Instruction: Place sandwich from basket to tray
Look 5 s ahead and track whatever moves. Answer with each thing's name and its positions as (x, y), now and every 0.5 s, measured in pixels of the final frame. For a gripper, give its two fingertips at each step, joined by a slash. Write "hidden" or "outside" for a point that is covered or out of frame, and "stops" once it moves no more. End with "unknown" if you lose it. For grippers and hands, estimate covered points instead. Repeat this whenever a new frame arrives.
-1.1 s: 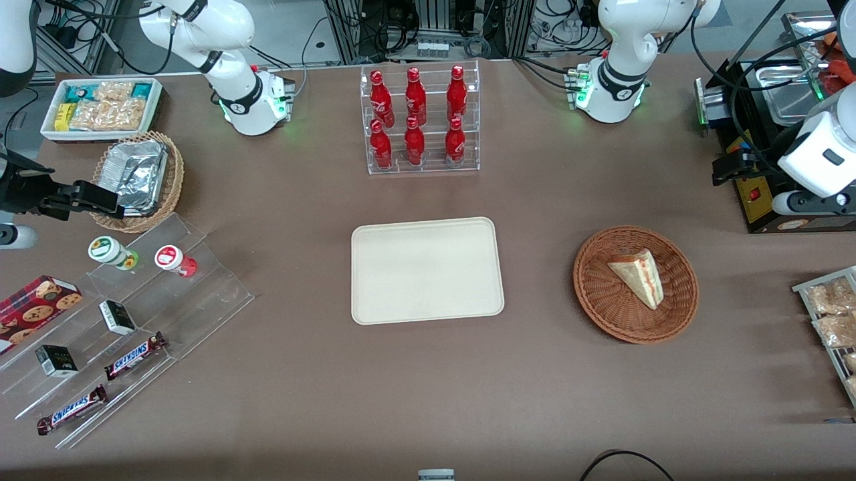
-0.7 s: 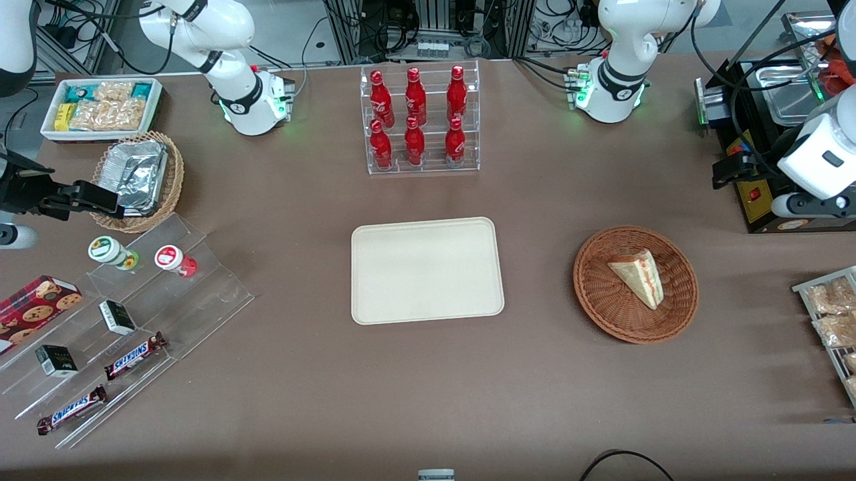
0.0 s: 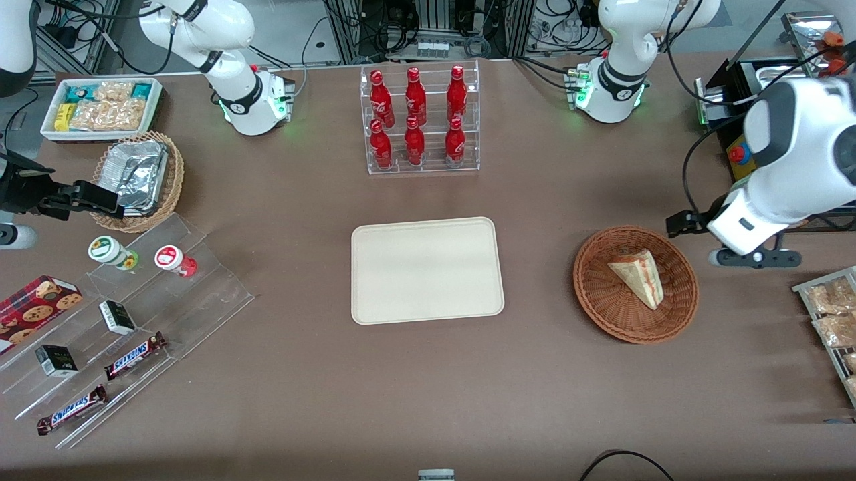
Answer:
triangular sandwich: (639, 277) (639, 277) (639, 277) (639, 277) (639, 277) (639, 277) (642, 271) (611, 267) (550, 265) (506, 265) (467, 265)
gripper: (672, 234)/(717, 234) (647, 252)/(687, 251) (642, 263)/(676, 248) (636, 269)/(665, 248) (632, 274)/(659, 253) (627, 276)/(653, 256) (636, 263)/(646, 255) (615, 254)/(621, 251) (547, 245)/(553, 244) (489, 240)/(495, 240) (449, 242)/(455, 241)

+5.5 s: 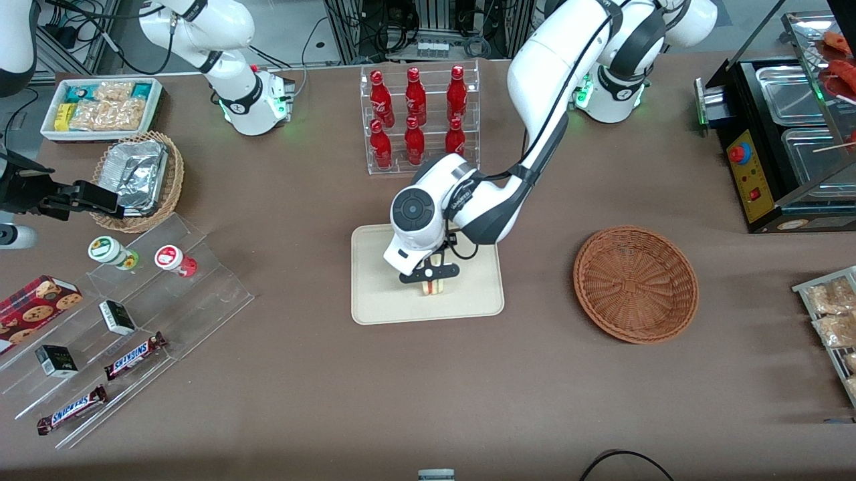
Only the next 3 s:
gripper: (427, 251)/(433, 250) (426, 254)/(432, 253) (425, 257)/(434, 254) (408, 254)/(443, 245) (438, 244)/(481, 244) (532, 261)/(578, 268) (616, 251)/(664, 260)

